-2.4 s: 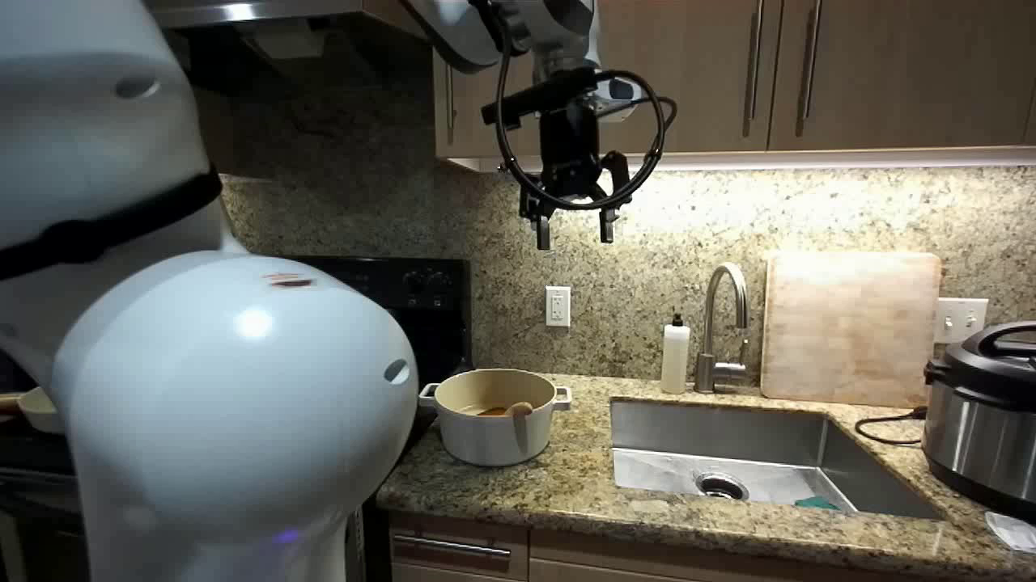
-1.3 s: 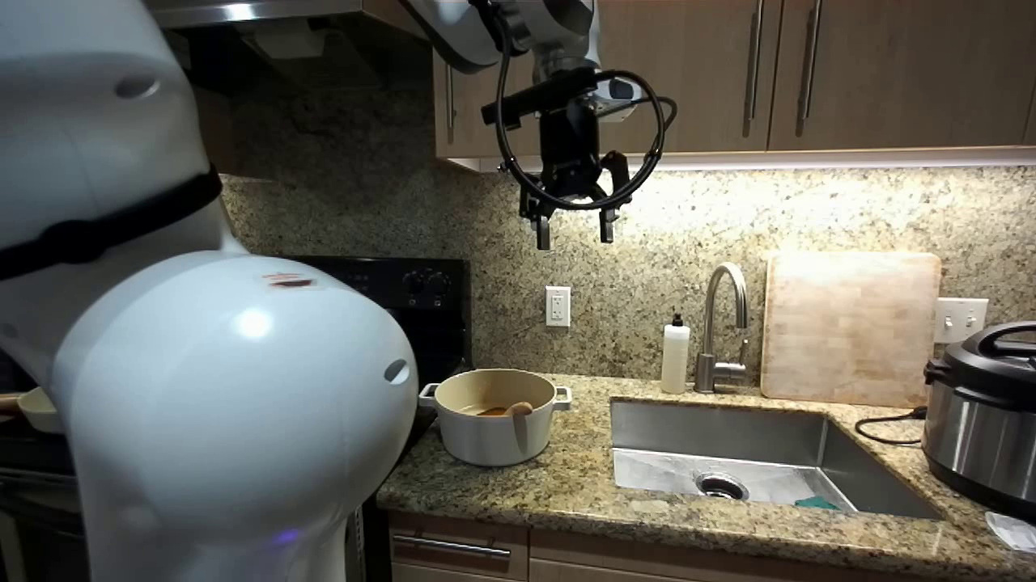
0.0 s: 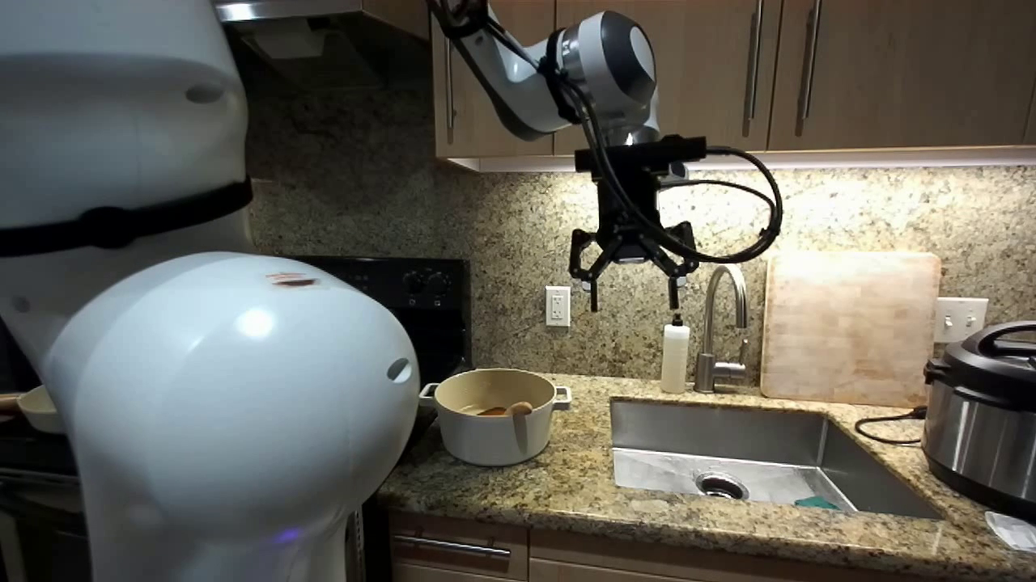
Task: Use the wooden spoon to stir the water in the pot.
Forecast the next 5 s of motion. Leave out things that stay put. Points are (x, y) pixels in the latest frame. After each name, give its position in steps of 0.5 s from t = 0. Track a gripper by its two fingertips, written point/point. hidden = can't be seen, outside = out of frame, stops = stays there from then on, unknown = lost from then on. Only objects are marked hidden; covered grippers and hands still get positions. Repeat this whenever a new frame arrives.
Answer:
gripper: (673, 311)/(601, 315) (681, 338)/(618, 346) (663, 361)/(614, 380) (647, 364)/(600, 383) (590, 392)/(544, 407) (556, 377)/(515, 394) (536, 393)/(496, 400) (540, 407)/(501, 407) (538, 416)/(501, 411) (531, 424)/(496, 416) (533, 427)/(503, 420)

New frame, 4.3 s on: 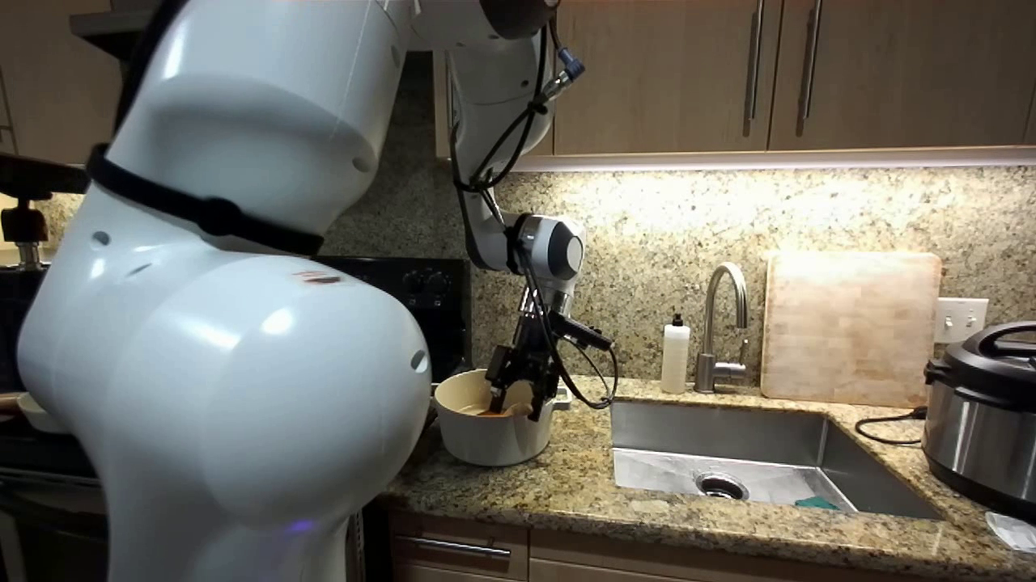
wooden spoon: (500, 414) (500, 414) (502, 414) (503, 412) (504, 410) (507, 405) (506, 397) (501, 394) (499, 398) (503, 403) (518, 400)
gripper: (532, 422)/(496, 415) (533, 426)/(499, 417) (533, 426)/(514, 422) (532, 422)/(527, 421) (531, 419)/(528, 419) (536, 409)/(533, 409) (543, 385)/(539, 385) (535, 384)/(532, 384) (522, 387)/(519, 387) (525, 411)/(522, 412) (549, 411)/(546, 412)

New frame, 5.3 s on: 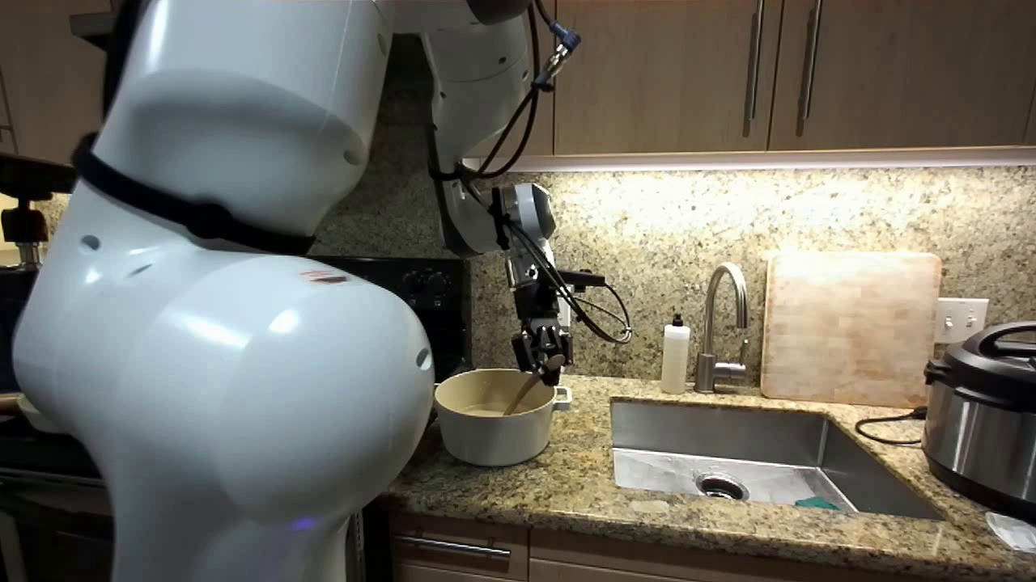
wooden spoon: (526, 393) (515, 388) (503, 391) (505, 392) (528, 407) stops
gripper: (555, 391)/(552, 392) (552, 375)/(549, 376) (531, 386)/(529, 386) (535, 383)/(533, 383) (573, 364)/(570, 364) (582, 357)/(579, 357) (594, 369)/(583, 371) (582, 376)/(571, 378) (569, 383)/(558, 383) (573, 395)/(562, 393) (574, 403)/(567, 402)

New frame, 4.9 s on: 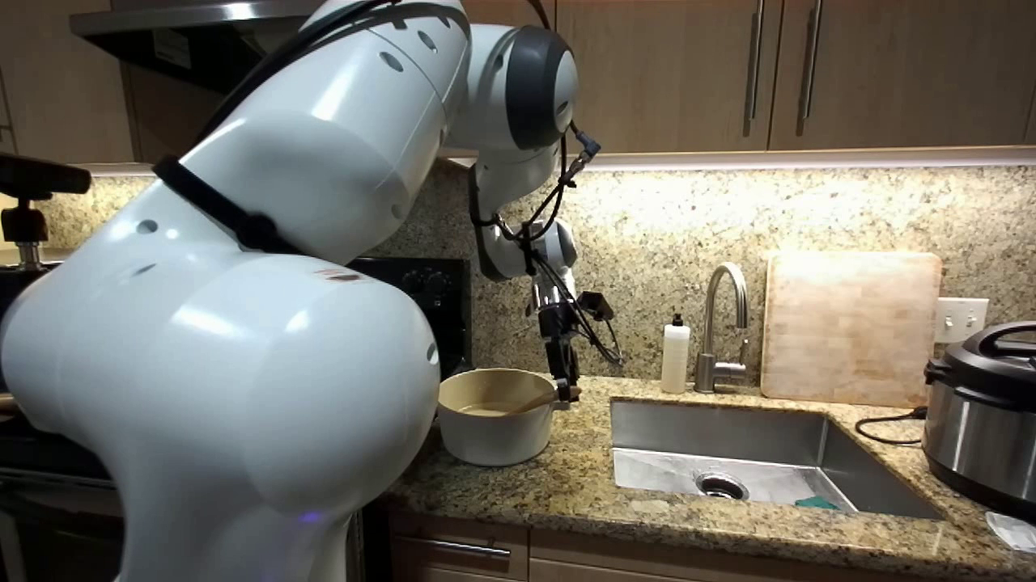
wooden spoon: (529, 407) (528, 407) (528, 403) (528, 399) (522, 398) (511, 398) (508, 399) (526, 392) (525, 393) (517, 395) (509, 397)
gripper: (575, 403)/(567, 401) (572, 404)/(568, 403) (573, 395)/(569, 395) (579, 379)/(573, 379) (567, 374)/(559, 376) (554, 373)/(545, 375) (548, 376)/(540, 378) (570, 359)/(561, 361) (567, 362)/(557, 365) (551, 371)/(542, 374) (546, 375)/(538, 376)

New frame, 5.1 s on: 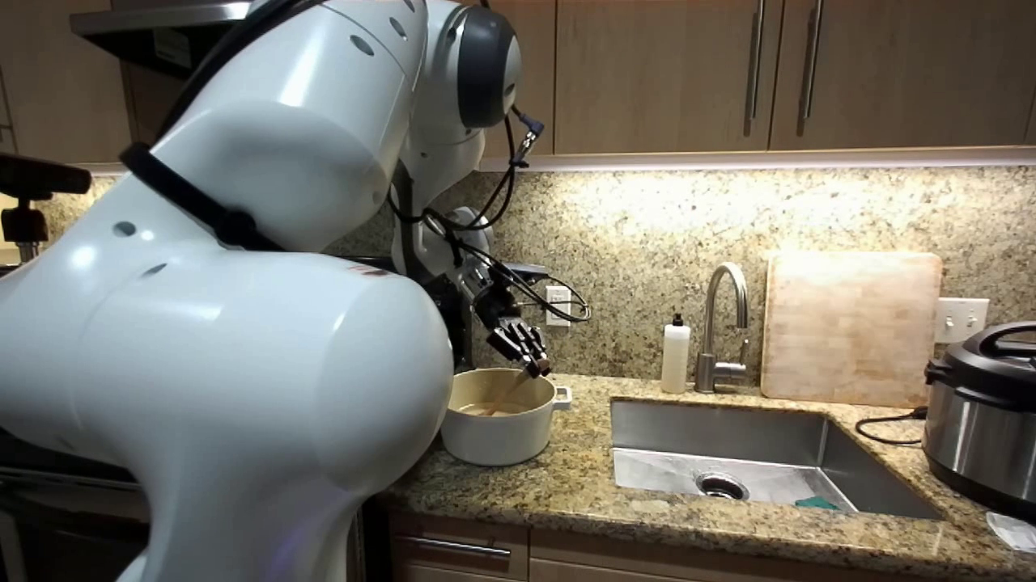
wooden spoon: (508, 398) (508, 397) (507, 396) (507, 396) (519, 392) (537, 385) (535, 384) (524, 385) (516, 385) (539, 382) (537, 386)
gripper: (548, 374)/(539, 376) (574, 356)/(564, 358) (566, 362)/(556, 365) (550, 373)/(541, 376) (568, 363)/(559, 367) (583, 352)/(574, 356) (575, 340)/(567, 344) (558, 349)/(551, 353) (561, 348)/(554, 352) (581, 340)/(574, 344) (575, 344)/(568, 346)

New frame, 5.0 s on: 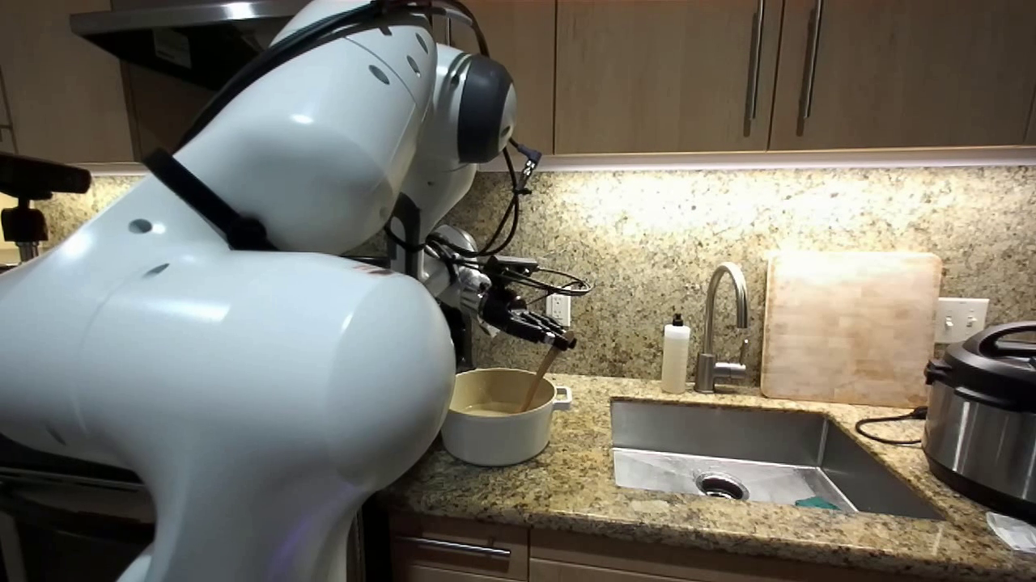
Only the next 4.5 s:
wooden spoon: (537, 386) (523, 386) (512, 386) (519, 384) (528, 382) (523, 382) (512, 387) (511, 389) (518, 388) (525, 387)
gripper: (575, 344)/(568, 346) (557, 347)/(551, 349) (554, 350)/(547, 353) (564, 346)/(556, 351) (564, 341)/(556, 346) (555, 334)/(548, 337) (551, 345)/(544, 345) (550, 360)/(543, 361) (558, 360)/(549, 363) (558, 352)/(549, 356)

